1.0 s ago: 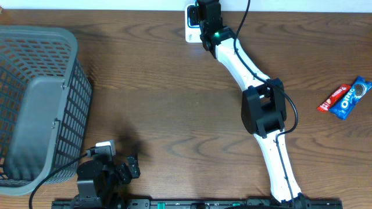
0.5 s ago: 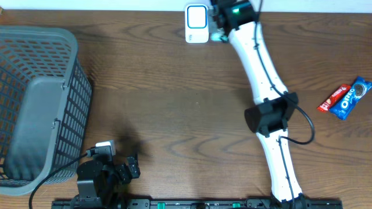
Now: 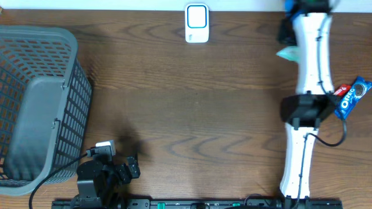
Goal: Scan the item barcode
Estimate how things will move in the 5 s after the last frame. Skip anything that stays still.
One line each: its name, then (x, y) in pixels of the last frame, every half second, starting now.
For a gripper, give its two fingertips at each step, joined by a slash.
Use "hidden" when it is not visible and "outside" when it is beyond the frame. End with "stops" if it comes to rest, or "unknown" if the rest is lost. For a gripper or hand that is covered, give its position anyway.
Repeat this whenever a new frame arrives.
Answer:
light teal snack packet: (294, 53) (312, 62) (330, 71) (341, 76) stops
robot's right gripper: (299, 43)/(301, 44) (343, 64)/(345, 65) (339, 69)/(354, 78) (350, 34)/outside (353, 49)/outside (366, 71)/outside outside (315, 107)/(371, 101) (279, 112)/(319, 106) (270, 116)/(304, 114) (270, 118)/(303, 117)

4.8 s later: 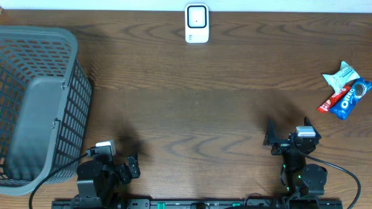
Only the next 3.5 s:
robot's left gripper: (108, 156)/(136, 153) (108, 156)/(136, 153) (102, 136)/(131, 133) (88, 114)/(122, 114) (93, 119)/(125, 118) stops

